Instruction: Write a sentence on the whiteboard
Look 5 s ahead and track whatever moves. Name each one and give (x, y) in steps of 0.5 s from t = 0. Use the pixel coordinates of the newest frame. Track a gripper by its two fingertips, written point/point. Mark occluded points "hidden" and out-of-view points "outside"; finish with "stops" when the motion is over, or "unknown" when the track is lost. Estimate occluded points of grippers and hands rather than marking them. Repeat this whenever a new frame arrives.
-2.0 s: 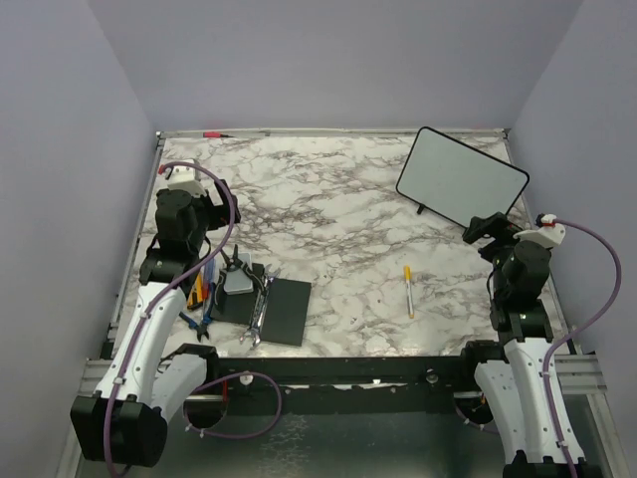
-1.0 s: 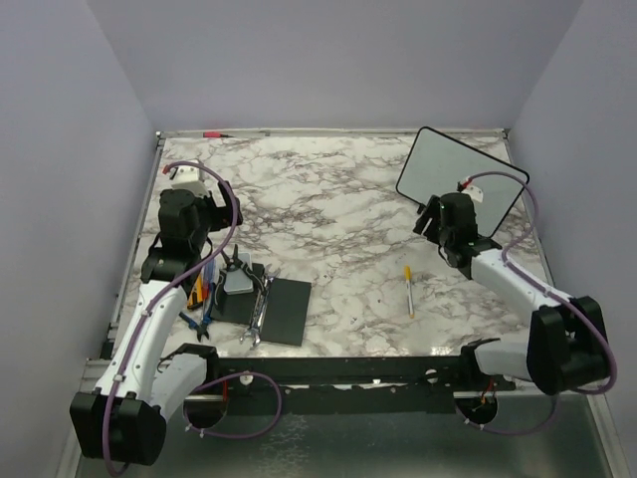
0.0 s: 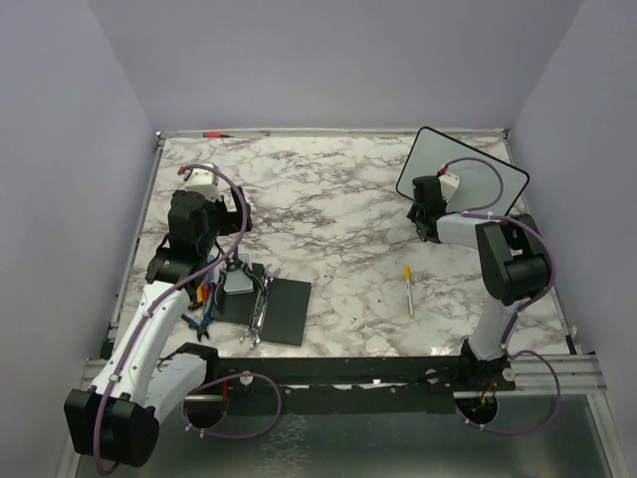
black-framed whiteboard: (461, 182) (461, 182) (446, 188) (432, 195) (415, 204) stops
white marker pen: (409, 294) (409, 294) (409, 294) (409, 294) (409, 294) (409, 294) (409, 294) (409, 294) (381, 283) (359, 279) (357, 286)
yellow marker cap: (407, 272) (407, 272) (407, 272) (407, 272) (407, 272) (407, 272) (407, 272) (407, 272) (375, 260) (348, 256) (341, 264)
robot's left gripper: (211, 206)/(248, 205) (211, 207)/(247, 206) (212, 207)/(249, 206) (212, 207)/(249, 207) (213, 208)/(249, 207) (215, 209)/(251, 208) (237, 214)/(271, 219) (252, 217)/(284, 225) (284, 221)/(308, 238) (325, 248)/(334, 271) (339, 266)/(340, 283)
robot's right gripper: (417, 210)/(426, 214) (420, 209)/(422, 210) (419, 214)/(421, 215) (394, 230)/(396, 231) (376, 243)/(381, 243) (367, 241)/(390, 244) (400, 281)/(418, 285) (403, 292)/(414, 296) (393, 290)/(393, 290) (353, 281)/(353, 281) (354, 291)/(354, 291)

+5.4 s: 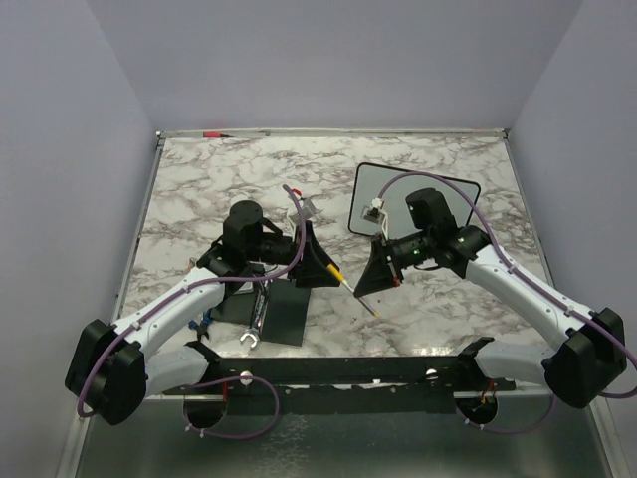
white marker pen: (355, 293) (356, 295) (356, 296) (356, 281) (350, 246) (350, 239) (352, 240) (354, 243) (355, 246) (357, 242) (368, 238)
yellow marker cap: (334, 272) (335, 275) (336, 278) (331, 266) (320, 241) (320, 236) (322, 236) (322, 237) (322, 240) (307, 226) (304, 223)
robot's left gripper: (340, 270)/(341, 282) (341, 272)/(341, 281) (342, 276)/(342, 280) (341, 272)/(341, 274) (323, 234)/(323, 236) (324, 231)/(324, 233) (326, 231)/(326, 233) (327, 232)/(327, 234) (325, 233)/(326, 235) (309, 222)/(310, 224) (304, 219)/(305, 221)
robot's right gripper: (355, 293)/(355, 293) (355, 296)/(355, 296) (355, 297)/(355, 297) (351, 291)/(352, 278) (354, 260)/(356, 245) (351, 241)/(351, 229) (346, 241)/(347, 235) (345, 240)/(345, 240) (347, 242)/(347, 241) (355, 241)/(355, 240) (363, 233)/(363, 232)

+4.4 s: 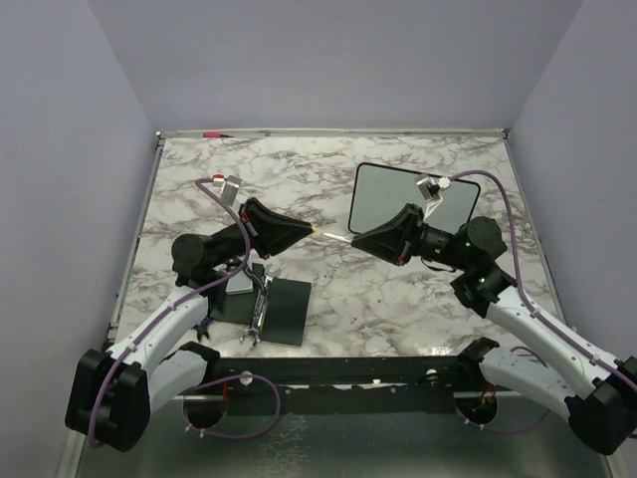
white marker pen: (355, 242) (360, 243) (390, 225) (401, 234) (407, 236) (413, 233) (420, 231) (419, 231) (414, 232) (410, 232) (409, 232)
yellow marker cap: (309, 227) (303, 224) (310, 219) (317, 262) (322, 262) (326, 263) stops
robot's left gripper: (312, 224)/(312, 226) (304, 219)/(305, 221) (311, 214)/(313, 215) (318, 263)/(321, 264) (322, 267)/(325, 268) (310, 255)/(334, 265) (326, 208)/(349, 224) (339, 203)/(356, 217) (347, 185)/(360, 197) (356, 185)/(362, 192) (358, 198)/(359, 199)
robot's right gripper: (353, 241)/(353, 241) (358, 239)/(358, 239) (386, 222)/(387, 221) (396, 230)/(397, 230) (403, 232)/(405, 231) (406, 236)/(407, 236) (417, 226)/(418, 226) (415, 227)/(416, 227) (411, 227)/(412, 226) (405, 228)/(406, 228) (405, 229)/(406, 228)

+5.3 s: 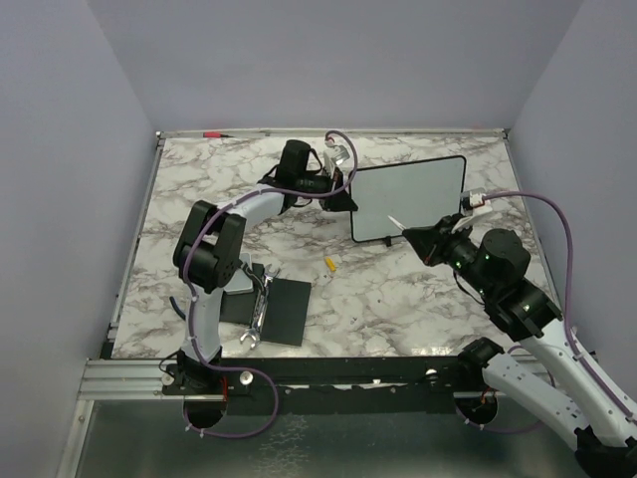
white marker pen: (410, 233) (407, 234) (396, 228) (384, 219) (380, 213) (379, 212) (378, 216) (376, 223) (380, 223) stops
robot's left gripper: (357, 206)/(357, 206) (358, 219)/(359, 220) stops
robot's right gripper: (406, 230)/(407, 229) (404, 234)/(405, 233) (390, 220)/(392, 219) (376, 212)/(377, 212) (370, 207)/(371, 207) (369, 204)/(370, 204) (369, 206)/(370, 206) (371, 217)/(372, 216) (375, 220)/(376, 219) stops

